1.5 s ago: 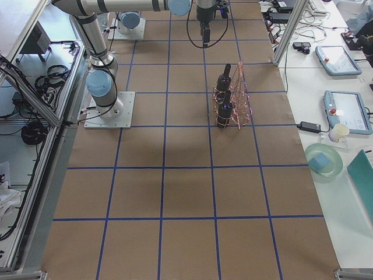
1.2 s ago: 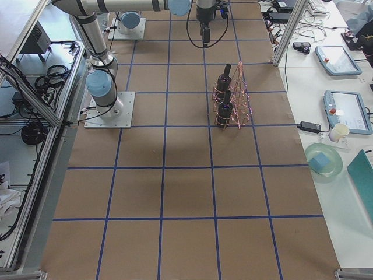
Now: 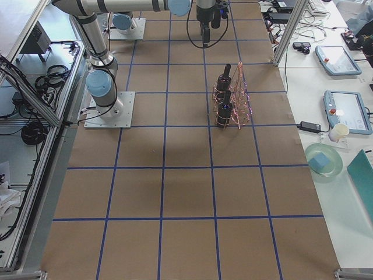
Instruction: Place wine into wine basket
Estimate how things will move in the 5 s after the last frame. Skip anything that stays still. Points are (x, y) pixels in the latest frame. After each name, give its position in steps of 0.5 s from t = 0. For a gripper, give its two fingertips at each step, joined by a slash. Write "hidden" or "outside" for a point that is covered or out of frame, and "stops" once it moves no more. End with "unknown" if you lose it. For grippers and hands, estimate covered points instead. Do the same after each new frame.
dark wine bottle: (216, 14) (206, 25) (196, 34) (186, 41) (182, 43) (182, 44) stops
robot's left gripper: outside (207, 9)/(208, 11) (194, 20)/(194, 23) (185, 27)/(184, 30) (182, 29)/(181, 32) (181, 30)/(180, 33) (181, 31)/(180, 34) (183, 24)/(181, 32) (194, 3)/(194, 11) outside outside
robot's right gripper: (203, 36)/(205, 48) (203, 36)/(205, 48) (203, 36)/(205, 48) (203, 36)/(205, 48) (203, 36)/(205, 48) (203, 36)/(205, 48) (203, 36)/(205, 48) (203, 36)/(205, 48) (202, 36)/(203, 48) (201, 25)/(202, 38) (199, 10)/(199, 21)

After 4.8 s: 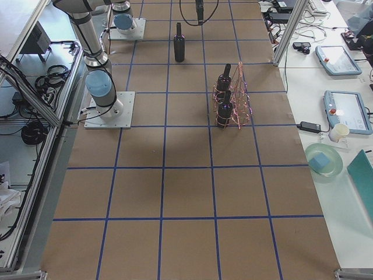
dark wine bottle: (180, 45) (180, 45) (180, 45) (180, 45) (180, 45) (179, 46) (179, 46) (181, 48) (184, 55) (188, 75) (204, 78)
robot's right gripper: (200, 14)/(201, 26) (197, 10)/(197, 19) (191, 16)/(191, 24) (184, 24)/(184, 31) (180, 27)/(181, 33) (180, 28)/(181, 32) (180, 29)/(180, 31) (184, 26)/(184, 29) (186, 35)/(186, 39) (192, 57)/(193, 61) (201, 62)/(202, 67)

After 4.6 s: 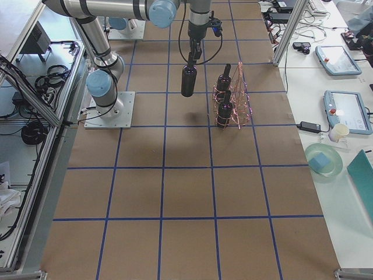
dark wine bottle: (189, 78) (205, 78) (218, 80) (222, 83) (227, 85) (226, 88) (225, 90) (225, 92) (225, 94) stops
robot's right gripper: (192, 59)/(193, 63) (204, 62)/(205, 66) (224, 61)/(225, 66) (228, 66)/(230, 71) (232, 67)/(233, 72) (230, 69)/(232, 74) (229, 71)/(231, 76) (228, 75)/(229, 80) (228, 75)/(230, 81) (228, 71)/(232, 82) (222, 55)/(226, 68)

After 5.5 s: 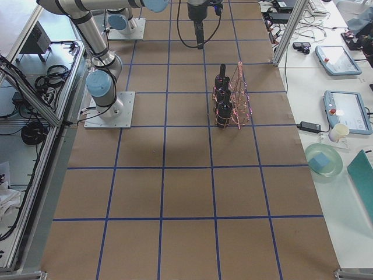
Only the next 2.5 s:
robot's right gripper: (200, 38)/(202, 50) (199, 33)/(200, 45) (203, 31)/(204, 42) (202, 34)/(205, 45) (202, 33)/(203, 45) (198, 33)/(199, 45)

